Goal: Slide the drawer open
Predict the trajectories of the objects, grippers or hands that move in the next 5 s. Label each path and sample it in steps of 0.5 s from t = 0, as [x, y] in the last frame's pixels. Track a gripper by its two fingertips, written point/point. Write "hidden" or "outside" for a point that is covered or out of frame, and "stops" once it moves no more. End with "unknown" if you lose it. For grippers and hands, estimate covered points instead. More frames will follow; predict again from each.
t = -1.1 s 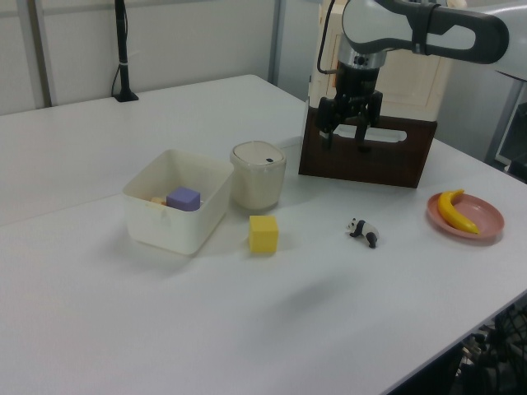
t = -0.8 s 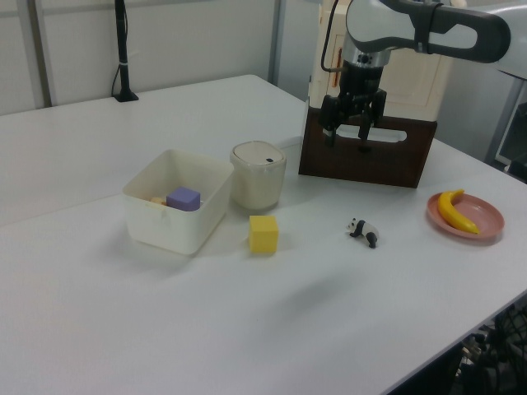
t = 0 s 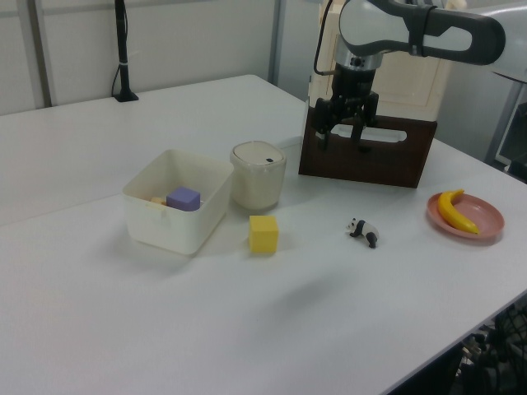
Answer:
gripper: [354, 140]/[323, 148] [348, 143]/[319, 150] [345, 147]/[320, 154] [339, 150]/[315, 157] [319, 148]/[299, 154] [345, 131]/[335, 147] [354, 138]/[348, 156] [368, 126]/[360, 143] [372, 126]/[364, 142] [371, 127]/[365, 142] [369, 137]/[363, 151]

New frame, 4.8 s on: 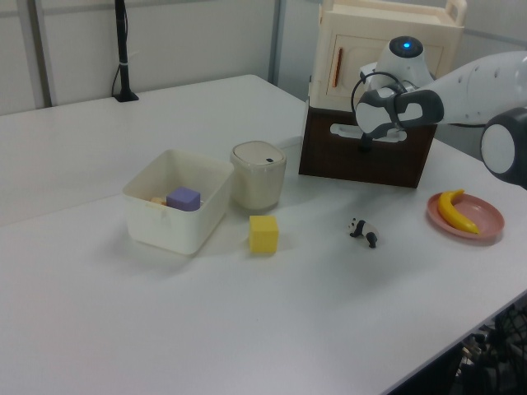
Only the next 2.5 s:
brown drawer with white handle: [370, 131] [370, 131] [371, 135] [371, 142] [371, 148] [371, 148]
gripper: [370, 129]/[364, 144] [369, 137]/[364, 151] [368, 143]/[366, 151] [369, 161]/[368, 163] [360, 155]/[357, 170] [356, 139]/[348, 159]

